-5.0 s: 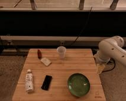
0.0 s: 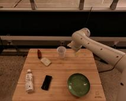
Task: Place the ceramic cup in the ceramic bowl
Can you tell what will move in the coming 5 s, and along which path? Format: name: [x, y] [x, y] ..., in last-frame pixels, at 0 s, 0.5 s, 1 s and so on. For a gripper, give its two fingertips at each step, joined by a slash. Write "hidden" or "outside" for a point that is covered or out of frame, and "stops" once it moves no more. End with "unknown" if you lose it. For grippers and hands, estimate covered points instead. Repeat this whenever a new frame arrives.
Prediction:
robot's right gripper: [76, 58]/[68, 48] [75, 57]/[67, 48] [74, 57]/[66, 48] [74, 57]/[66, 48] [74, 57]/[66, 49] [72, 59]/[63, 50] [70, 60]/[62, 52] [71, 61]/[62, 53] [71, 61]/[63, 53] [68, 59]/[65, 55] [66, 56]/[65, 56]

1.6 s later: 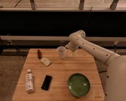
white cup: [62, 52] [62, 52] [62, 53] [62, 53] [62, 53] [62, 53] [62, 53] [63, 54] [65, 56] [66, 57] [68, 59]
robot's right gripper: [74, 57]/[66, 48] [73, 58]/[65, 49] [71, 59]/[63, 50] [70, 60]/[62, 53] [71, 61]/[62, 53] [70, 61]/[63, 53] [68, 58]/[65, 56] [66, 56]/[65, 56] [66, 54]/[65, 53] [66, 53]/[66, 52] [71, 57]/[71, 56]

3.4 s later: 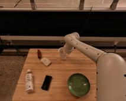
white cup: [63, 53] [64, 55] [66, 57] [68, 59] [69, 61] [71, 63] [73, 64] [74, 66] [76, 68] [78, 70] [80, 72]
robot's right gripper: [66, 56]/[65, 56] [65, 55]/[65, 54] [66, 52]/[65, 52] [70, 56]/[69, 55] [76, 62]/[75, 61] [80, 67]/[79, 67] [82, 72]/[81, 72] [83, 75]/[82, 75] [84, 76]/[83, 76] stops

